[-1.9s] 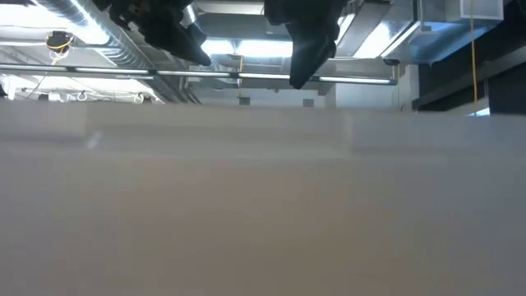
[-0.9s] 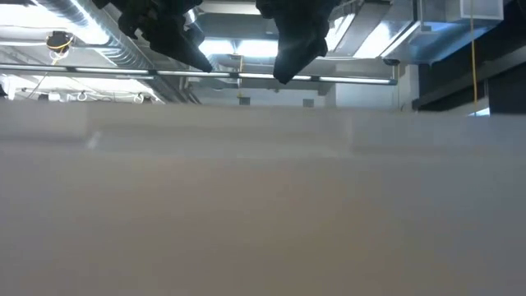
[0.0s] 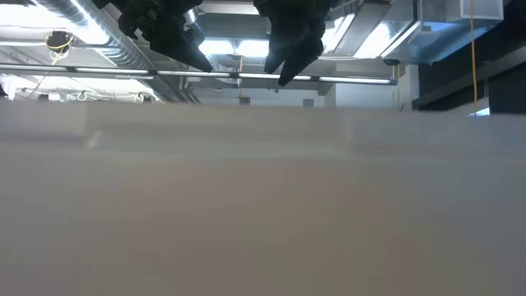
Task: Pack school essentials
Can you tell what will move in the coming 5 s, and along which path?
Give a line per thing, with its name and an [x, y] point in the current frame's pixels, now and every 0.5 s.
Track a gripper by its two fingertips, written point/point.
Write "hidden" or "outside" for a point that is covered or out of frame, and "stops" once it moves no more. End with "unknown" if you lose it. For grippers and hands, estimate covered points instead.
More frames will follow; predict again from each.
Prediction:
robot's right gripper: [265, 73]/[279, 84] [252, 117]/[266, 119] [254, 160]/[267, 154] [250, 184]/[260, 176] [251, 190]/[262, 181] [254, 194]/[269, 185] [252, 192]/[268, 184] [249, 192]/[267, 186] [250, 201]/[267, 194] stops

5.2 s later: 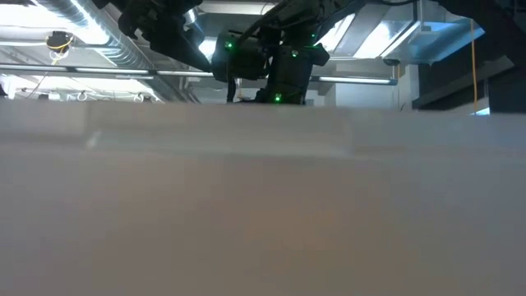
robot's right gripper: [252, 203]/[268, 196] [253, 202]/[266, 196] [246, 190]/[258, 185] [248, 187]/[261, 183] [252, 187]/[263, 183] [255, 188]/[265, 184] [253, 187]/[267, 186] [257, 189]/[268, 183] [256, 188]/[269, 184] [255, 199]/[266, 193] [255, 188]/[267, 183]

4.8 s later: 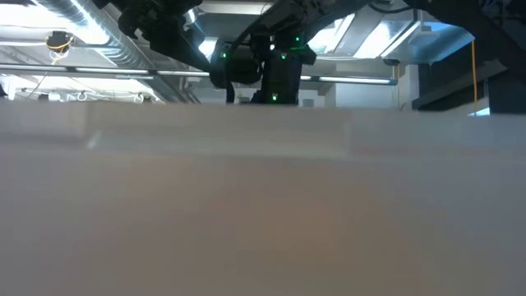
pink patterned notebook: hidden hidden hidden hidden hidden hidden hidden [271, 82] [348, 20] [396, 87] [410, 111]
robot's left gripper: [209, 69]/[204, 67] [209, 69]/[204, 67] [209, 69]/[204, 67] [209, 69]/[204, 67] [209, 69]/[204, 67] [209, 69]/[204, 67] [184, 55]/[177, 49] outside outside outside outside
robot's right gripper: [256, 191]/[268, 186] [255, 187]/[267, 184] [254, 188]/[266, 185] [256, 188]/[267, 185] [242, 156]/[253, 158] [244, 141]/[252, 146] [257, 137]/[259, 144] [269, 69]/[269, 101] outside/[327, 57] [413, 88]/[344, 138] [430, 128]/[348, 158]

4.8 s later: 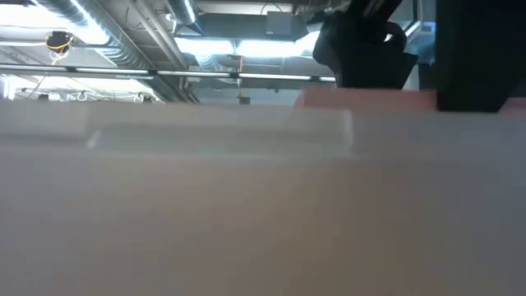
pink patterned notebook: [411, 111] [409, 111] [406, 108] [402, 100] [401, 109] hidden hidden hidden hidden hidden hidden
robot's left gripper: outside outside outside outside outside outside outside outside outside [176, 40]/[177, 39] [152, 83]/[156, 81]
robot's right gripper: [430, 127]/[348, 157] [429, 127]/[347, 158] [431, 116]/[345, 157] [425, 115]/[342, 157] [424, 156]/[345, 173] [423, 158]/[353, 174] [449, 87]/[353, 147] outside/[278, 36] outside/[256, 28] [272, 64]/[267, 75] [278, 63]/[284, 74]

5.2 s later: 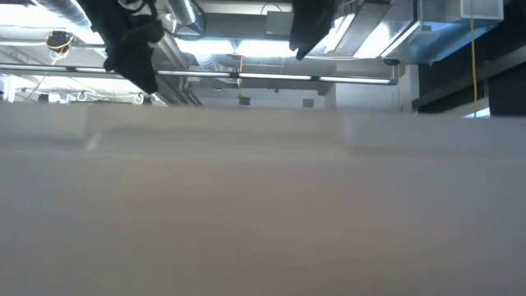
robot's left gripper: [151, 91]/[155, 90] [150, 100]/[153, 98] [152, 99]/[156, 97] [151, 99]/[155, 98] [137, 104]/[143, 103] [125, 119]/[141, 119] [118, 142]/[140, 145] [112, 159]/[133, 162] [112, 176]/[133, 181] [117, 176]/[139, 181] [119, 176]/[140, 182]
robot's right gripper: [289, 50]/[296, 58] [280, 62]/[289, 73] [283, 51]/[290, 63] stops

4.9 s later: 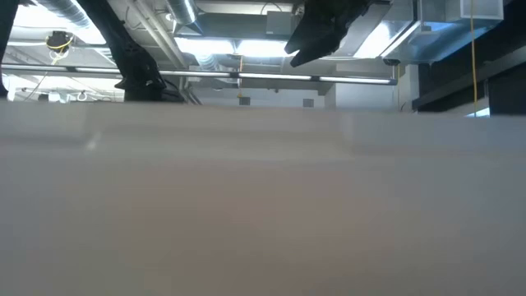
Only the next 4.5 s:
pink patterned notebook: hidden hidden hidden hidden hidden [167, 104] [164, 48] [159, 33] [138, 29] [131, 8]
colorful package with barcode: hidden hidden hidden hidden hidden [167, 104] [164, 48] [159, 33] [138, 29] [131, 8]
robot's left gripper: [119, 176]/[140, 182] [123, 176]/[144, 182] [127, 176]/[144, 182] [137, 178]/[151, 182] [148, 154]/[160, 155] [157, 105]/[164, 96] [173, 66]/[169, 40] [175, 55]/[158, 17] [172, 46]/outside [180, 7]/outside
robot's right gripper: [282, 51]/[289, 63] [283, 51]/[289, 63] [282, 51]/[289, 63] [282, 51]/[289, 63] [283, 51]/[289, 63] [282, 51]/[289, 63] [282, 48]/[289, 63] outside outside outside

